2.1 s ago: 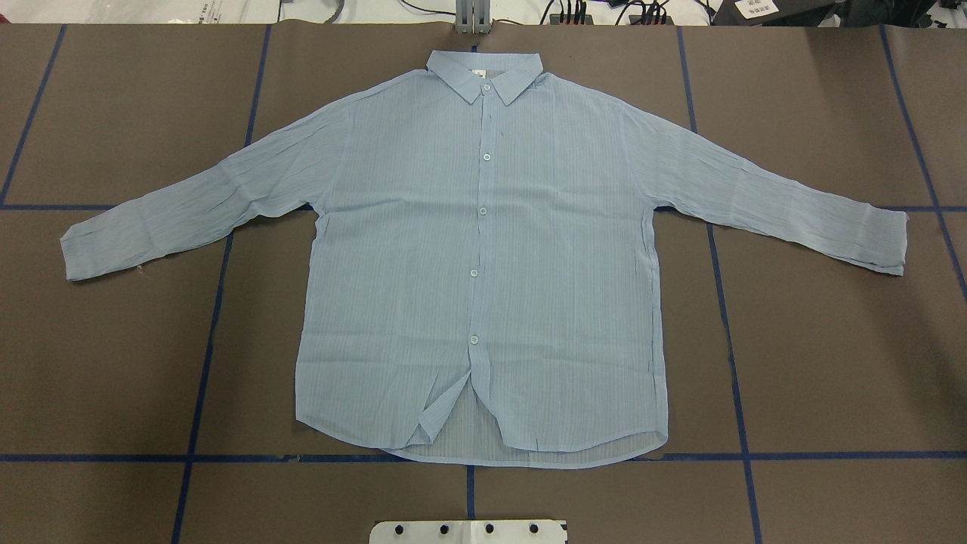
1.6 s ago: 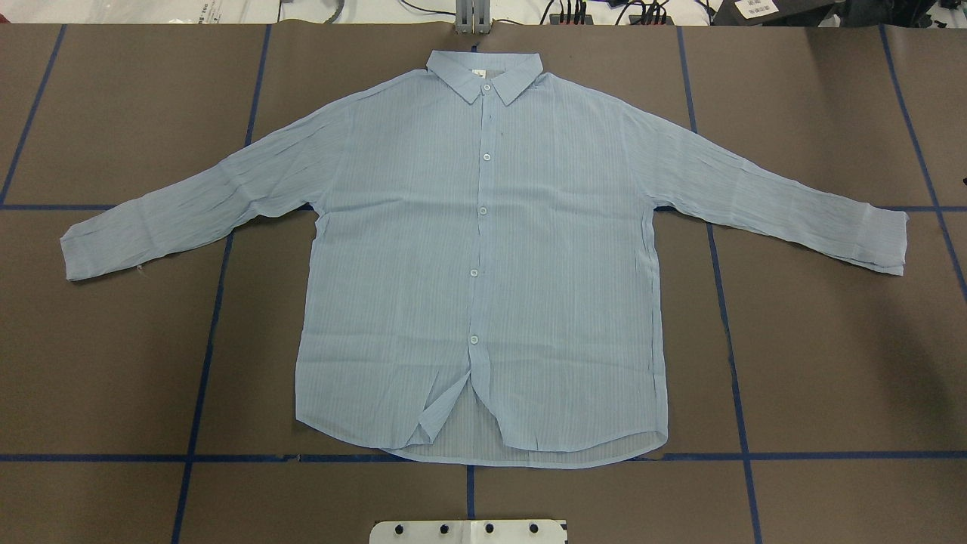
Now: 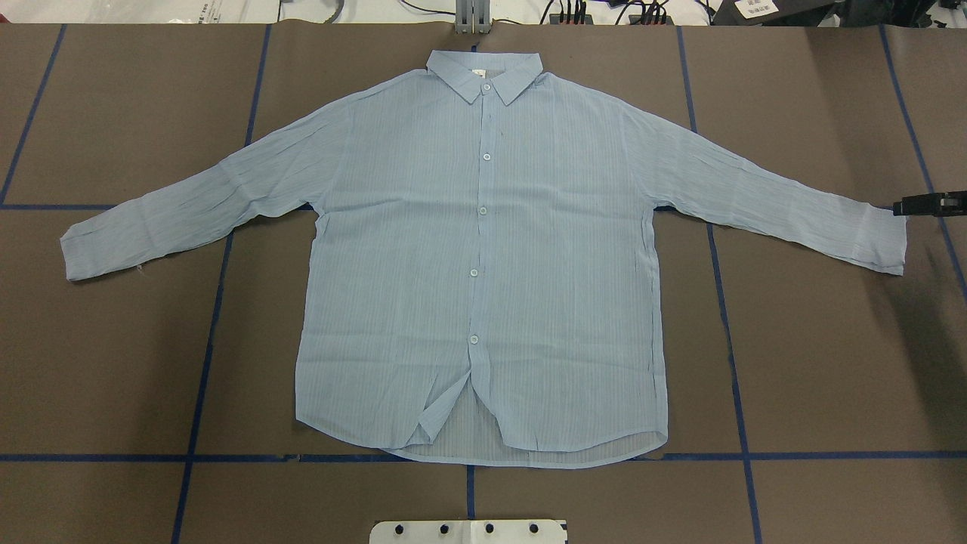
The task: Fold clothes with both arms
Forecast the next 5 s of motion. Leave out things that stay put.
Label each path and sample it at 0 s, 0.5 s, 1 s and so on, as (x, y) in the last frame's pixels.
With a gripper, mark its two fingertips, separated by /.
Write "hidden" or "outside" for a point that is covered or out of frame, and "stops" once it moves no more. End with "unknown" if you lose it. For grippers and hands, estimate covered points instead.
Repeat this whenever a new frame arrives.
light blue button-up shirt: (483, 257) (483, 257) (483, 257) (483, 257) (482, 256) (473, 256) (465, 259) (459, 262) stops
robot's right gripper: (894, 213)/(944, 212) (880, 230)/(921, 228) (881, 233)/(907, 232) (889, 228)/(889, 228) (879, 172)/(879, 172) (742, 99)/(742, 99) (575, 91)/(575, 91) (468, 131)/(469, 131) (412, 159)/(422, 159) (394, 157)/(445, 157) (529, 88)/(585, 91)

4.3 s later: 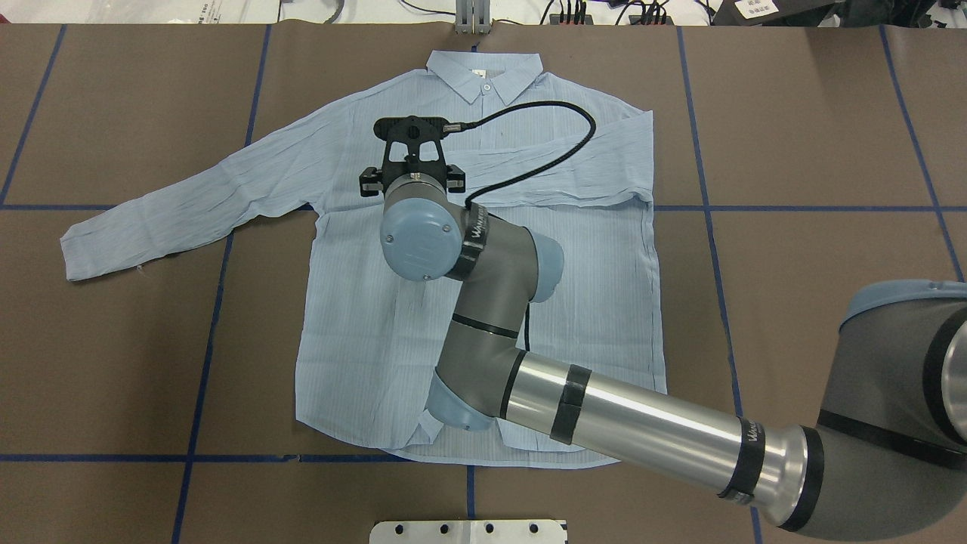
robot's left gripper: outside outside outside/(26, 162) (63, 211)/(106, 201) (67, 254)/(108, 246) (55, 274)/(94, 267) (65, 277)/(96, 272) (81, 274)/(81, 274) (110, 237)/(111, 237) (220, 156)/(220, 156) (366, 113)/(367, 113)
robot's right gripper: (393, 167)/(429, 166) (451, 124)/(506, 127) (639, 53)/(697, 55) (743, 55)/(803, 56) (753, 62)/(813, 62) (758, 68)/(817, 68) stops

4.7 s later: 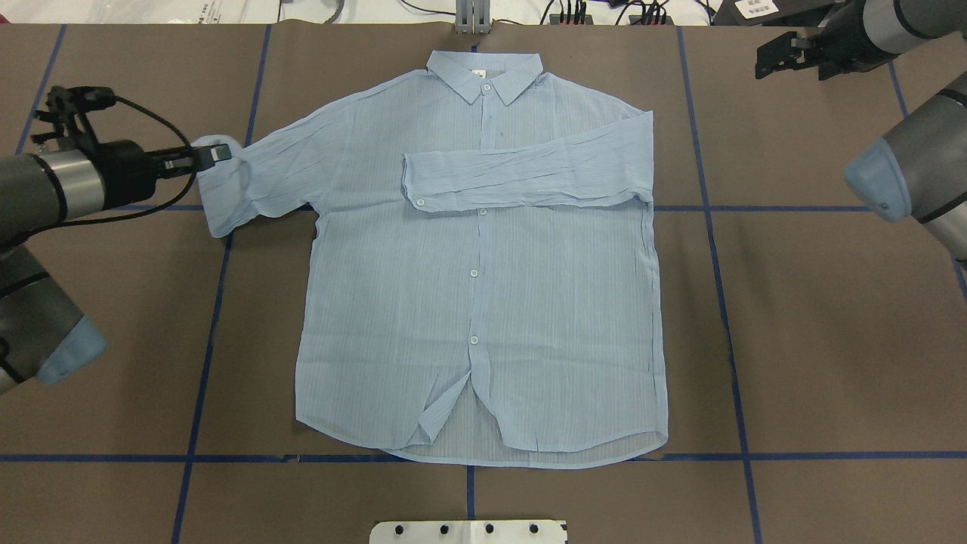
robot's left gripper: (277, 128)/(278, 128) (414, 118)/(414, 118) (489, 145)/(489, 144) (528, 178)/(529, 178) (535, 206)/(551, 203) (465, 232)/(519, 236) (363, 252)/(418, 265) (278, 325)/(334, 333) (276, 405)/(330, 409) (296, 423)/(326, 425) (308, 418)/(314, 418)
robot's right gripper: (757, 72)/(816, 73) (753, 76)/(812, 76) (750, 79)/(808, 80) (745, 83)/(803, 85) (738, 89)/(796, 90) (690, 115)/(745, 119) (632, 220)/(688, 231) (609, 349)/(671, 362) (607, 365)/(669, 377) stops

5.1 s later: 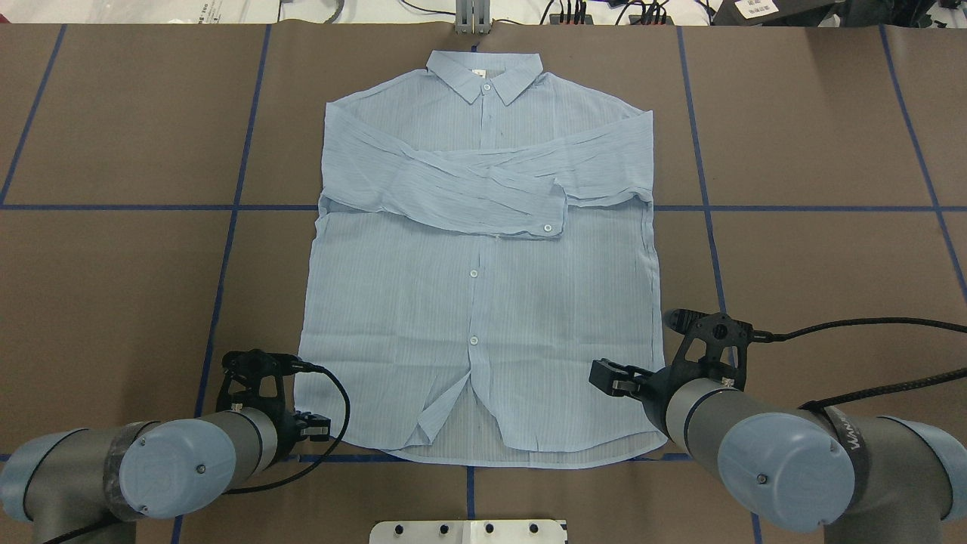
robot's left gripper: (305, 417)/(309, 417) (286, 412)/(310, 414) (289, 411)/(314, 413) (303, 406)/(303, 406) (304, 404)/(305, 404) (306, 406)/(307, 406) (308, 404)/(309, 404) (310, 401)/(311, 401) (311, 401)/(311, 401) (310, 400)/(311, 400) (308, 392)/(309, 392)
robot's right gripper: (604, 366)/(666, 378) (602, 366)/(664, 378) (603, 366)/(665, 378) (605, 367)/(666, 378) (636, 373)/(694, 384) (658, 403)/(709, 410) (648, 424)/(691, 429) (631, 425)/(672, 430) (640, 420)/(668, 424) (655, 420)/(656, 420) (676, 415)/(676, 415)

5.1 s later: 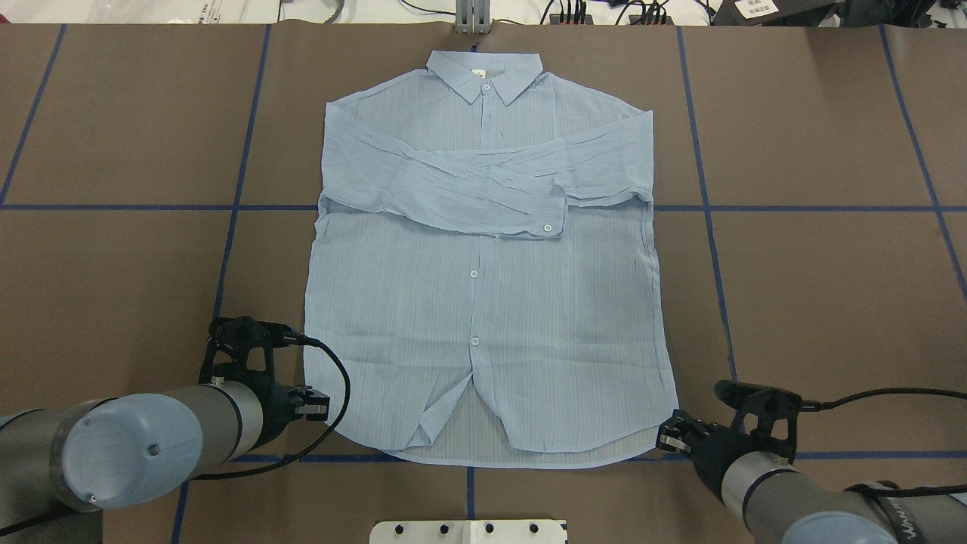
light blue button-up shirt: (486, 270) (494, 327) (492, 352) (490, 301) (488, 249) (491, 246) stops
robot's left gripper: (306, 395)/(306, 395) (279, 449)/(279, 449) (276, 401)/(276, 401) (280, 222)/(281, 222) (308, 152)/(308, 152) (332, 138)/(333, 138) (330, 144)/(330, 144) (335, 150)/(336, 150) (322, 158)/(358, 168) (277, 210)/(324, 225) (287, 262)/(332, 270)
robot's right gripper: (686, 419)/(686, 419) (710, 481)/(710, 481) (710, 474)/(710, 474) (649, 332)/(649, 332) (652, 193)/(653, 194) (654, 156)/(654, 156) (663, 164)/(663, 164) (657, 175)/(659, 175) (630, 174)/(669, 184) (623, 175)/(679, 186) (623, 175)/(679, 186)

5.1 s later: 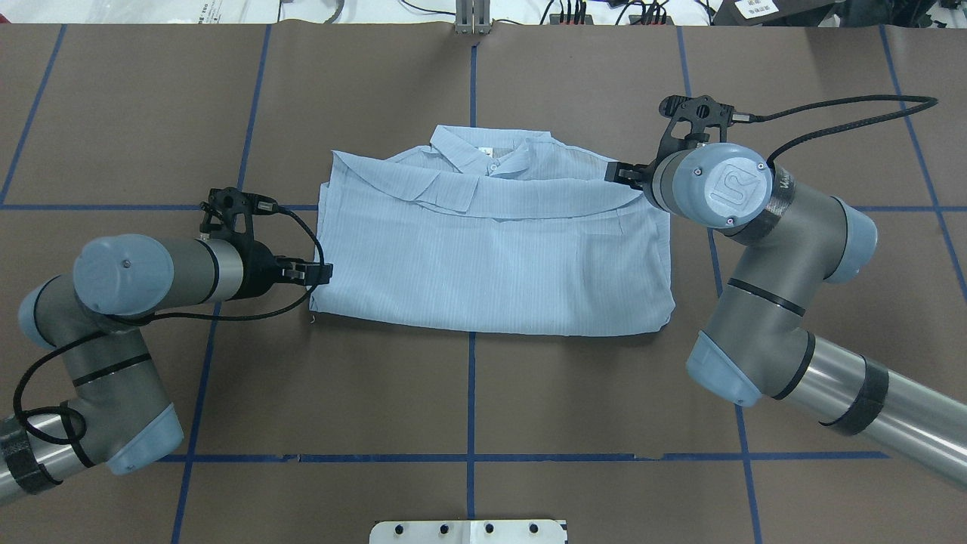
light blue button-up shirt: (493, 242) (493, 242) (486, 237) (458, 222) (430, 207) (410, 191) (389, 175) stops
robot's left gripper: (294, 272)/(338, 279) (315, 294)/(346, 299) (332, 299)/(333, 299) (292, 227)/(293, 228) (274, 114)/(275, 114) (265, 42)/(267, 43) (233, 49)/(272, 62) (221, 64)/(270, 78) (225, 72)/(274, 86) stops
robot's right gripper: (623, 176)/(679, 186) (623, 176)/(679, 187) (621, 176)/(677, 187) (619, 178)/(675, 189) (603, 176)/(659, 187) (575, 181)/(631, 192) (531, 172)/(585, 187) (487, 148)/(531, 173) (482, 146)/(520, 169) (482, 145)/(516, 166) (485, 150)/(499, 159)

